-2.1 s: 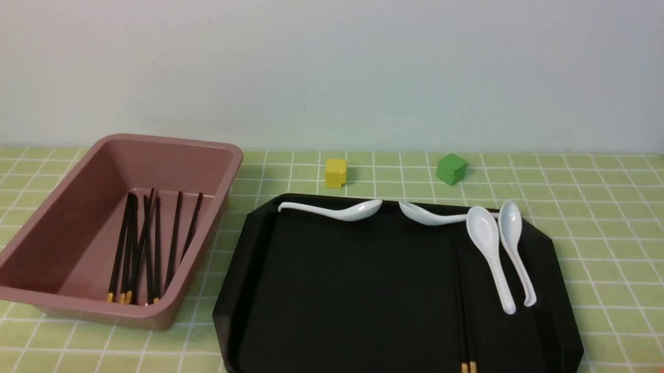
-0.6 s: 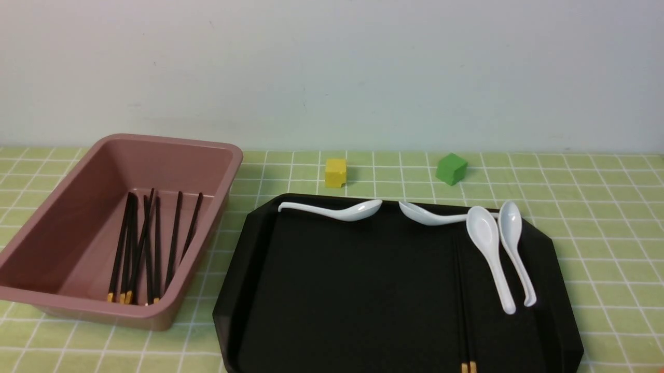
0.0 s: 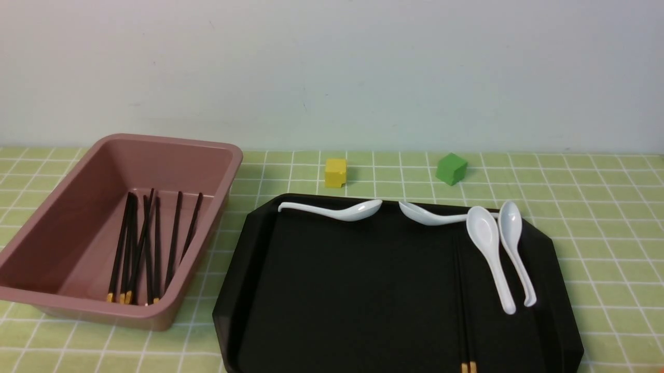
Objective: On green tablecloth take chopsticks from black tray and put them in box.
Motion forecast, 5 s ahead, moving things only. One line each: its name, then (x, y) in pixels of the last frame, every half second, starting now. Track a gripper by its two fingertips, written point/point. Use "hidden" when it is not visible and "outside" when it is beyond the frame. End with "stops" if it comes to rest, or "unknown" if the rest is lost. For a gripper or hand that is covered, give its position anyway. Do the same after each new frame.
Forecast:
black chopstick with gold end: (460, 306) (460, 306) (460, 306) (460, 306) (460, 306) (462, 306) (450, 289) (402, 261) (247, 241) (121, 228) (113, 242)
black chopstick with gold end: (466, 306) (466, 306) (466, 306) (466, 306) (466, 306) (468, 306) (456, 289) (407, 261) (251, 241) (134, 232) (163, 262)
robot's right gripper: outside outside outside (519, 367)/(520, 367) (467, 331)/(475, 331) (456, 336)/(486, 336) (454, 354)/(465, 354) (427, 274)/(438, 275) (234, 169)/(245, 170) (112, 218)/(144, 215) (231, 158)/(239, 156)

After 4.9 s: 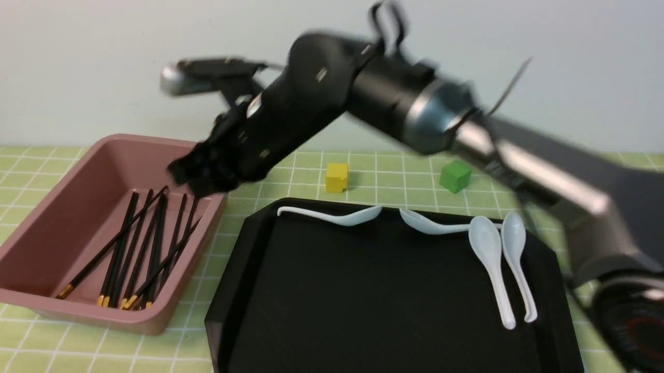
robot's right gripper: (192, 190)/(207, 186) (394, 33)/(394, 33) outside outside outside outside outside outside outside outside outside

